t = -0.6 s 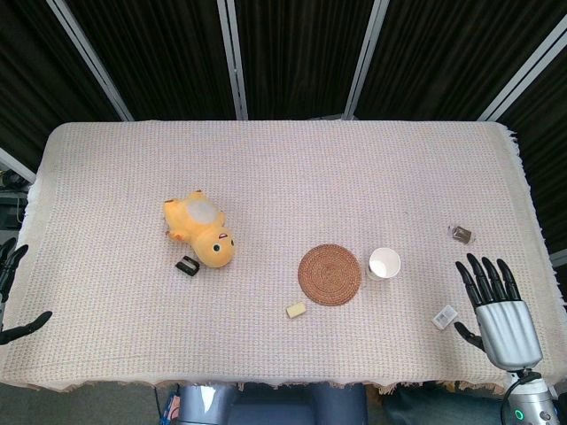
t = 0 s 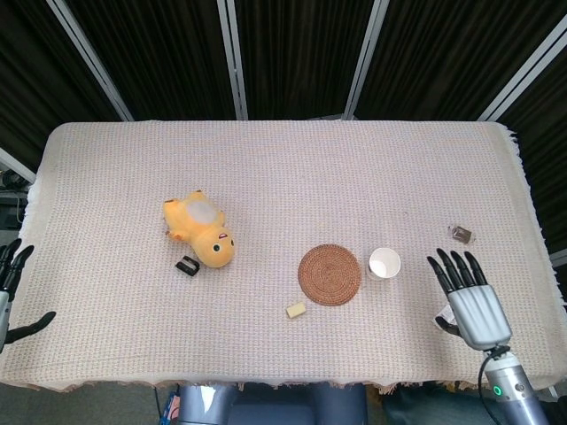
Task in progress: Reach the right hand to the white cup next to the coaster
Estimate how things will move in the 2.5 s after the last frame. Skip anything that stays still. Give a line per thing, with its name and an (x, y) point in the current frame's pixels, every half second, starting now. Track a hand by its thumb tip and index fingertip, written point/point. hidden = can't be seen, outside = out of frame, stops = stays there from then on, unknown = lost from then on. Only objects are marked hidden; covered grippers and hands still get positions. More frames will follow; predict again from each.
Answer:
white cup: (384, 264) (384, 264) (384, 264) (364, 262) (337, 263) (330, 267)
right robot hand: (438, 319)/(429, 258) (378, 297)/(361, 240) (374, 280)/(362, 234) (359, 269)/(348, 240) (333, 274)/(317, 243) (327, 283)/(308, 248)

